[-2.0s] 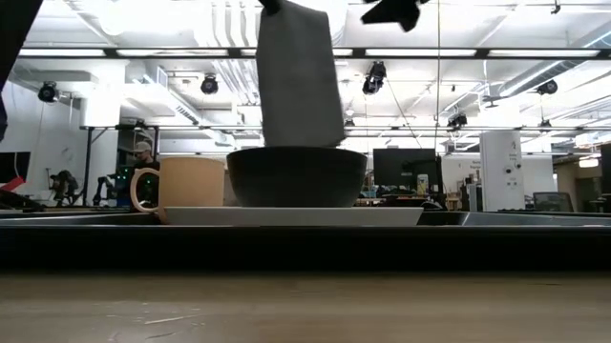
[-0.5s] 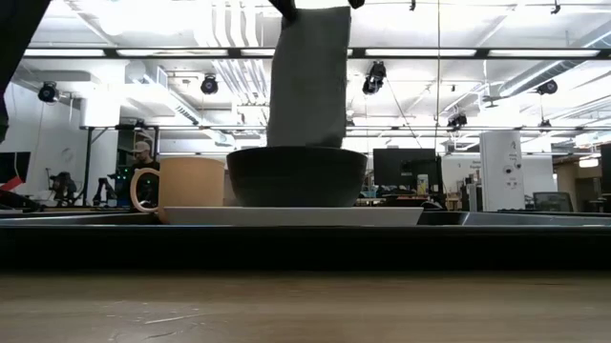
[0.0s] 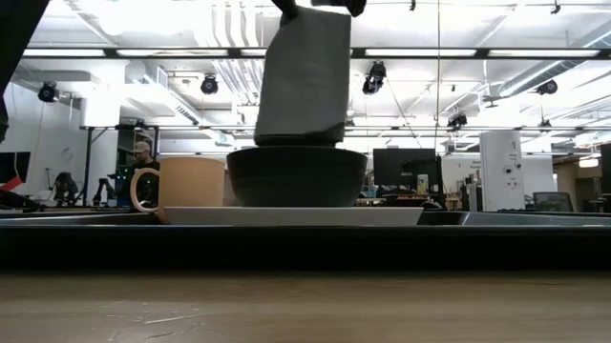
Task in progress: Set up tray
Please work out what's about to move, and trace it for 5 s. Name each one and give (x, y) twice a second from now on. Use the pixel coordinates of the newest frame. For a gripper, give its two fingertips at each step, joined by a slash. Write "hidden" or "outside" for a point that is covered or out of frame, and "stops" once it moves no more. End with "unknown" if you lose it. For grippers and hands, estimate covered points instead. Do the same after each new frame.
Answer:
gray cloth napkin: (304, 78) (312, 78) (310, 74) (374, 57) (429, 101) (484, 144) (482, 186) (483, 199) (504, 215) stops
robot's left gripper: (285, 17)/(285, 17) (284, 13)/(284, 13) (285, 13)/(285, 13) outside outside outside outside outside stops
robot's right gripper: outside/(311, 3) (311, 2)/(311, 21) (309, 3)/(309, 5) outside outside (452, 62)/(452, 62) (428, 150)/(428, 151) (428, 179)/(428, 179) (404, 132)/(406, 144) (437, 145)/(443, 145) (424, 150)/(432, 150)

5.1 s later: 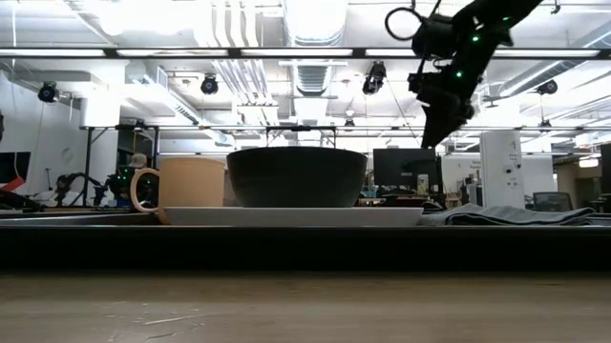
fork with gray handle: hidden hidden hidden hidden hidden hidden (441, 165) (411, 94) (439, 166) (432, 190) (442, 207)
robot's right gripper: (423, 148)/(429, 147) (431, 168)/(426, 168) (443, 199)/(436, 198) (445, 217)/(438, 216) (442, 225)/(435, 224) (433, 224)/(432, 224) (418, 163)/(418, 163) (383, 96)/(384, 96) (415, 166)/(416, 166) (411, 189)/(412, 189) (424, 211)/(424, 211)

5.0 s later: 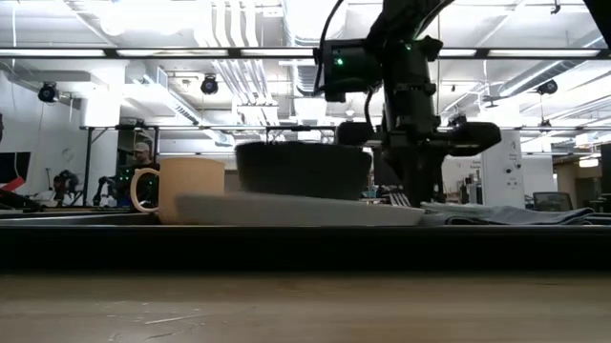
fork with gray handle: (442, 207) (448, 216) (452, 220) stops
robot's left gripper: outside outside outside (205, 12)/(202, 6) (168, 6)/outside (173, 38)/(156, 24) (172, 53)/(156, 36) stops
robot's right gripper: (424, 211)/(424, 211) (421, 219)/(427, 218) (426, 184)/(441, 184) (424, 79)/(434, 80) (443, 62)/(451, 63) (510, 129)/(523, 130) (572, 158)/(580, 158) (590, 169)/(581, 169) outside (512, 149)/(490, 153) (552, 142)/(523, 146)

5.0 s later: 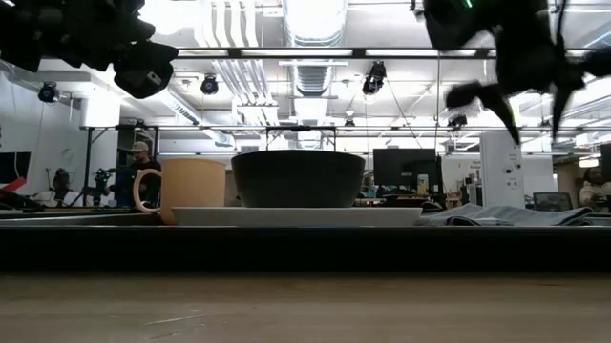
spoon with teal handle: hidden hidden hidden hidden hidden (510, 141) (502, 151) (513, 189) (523, 207) (520, 217) (515, 220)
robot's right gripper: (552, 142)/(523, 146) (579, 193)/(547, 193) (609, 218)/(573, 217) (609, 234)/(585, 233) (581, 201)/(576, 200) (482, 143)/(483, 143) (496, 140)/(499, 141) (482, 197)/(486, 197) (504, 203)/(508, 204) (495, 213)/(499, 214) (486, 227)/(497, 229)

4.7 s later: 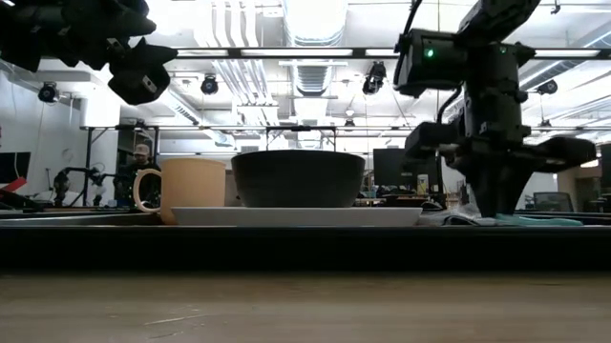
robot's left gripper: (171, 52)/(157, 32) (172, 50)/(158, 30) (170, 51)/(158, 28) (169, 52)/(159, 28) (166, 51)/(157, 26) (166, 52)/(157, 26) (159, 47)/(148, 20) (159, 50)/(148, 23) (164, 51)/(153, 25) (185, 74)/(181, 53) (169, 86)/(162, 61)
robot's right gripper: (495, 225)/(499, 226) (476, 200)/(497, 203) (519, 90)/(541, 98) outside outside outside outside outside outside outside outside

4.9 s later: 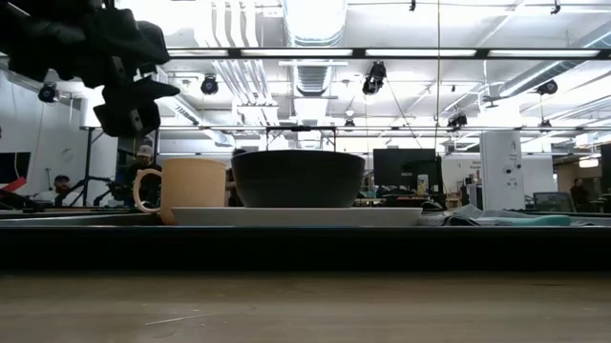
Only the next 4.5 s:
robot's left gripper: (173, 87)/(168, 63) (171, 63)/(160, 38) (166, 59)/(153, 33) (161, 57)/(147, 30) (156, 57)/(141, 30) (156, 57)/(141, 30) (155, 57)/(141, 29) outside outside outside

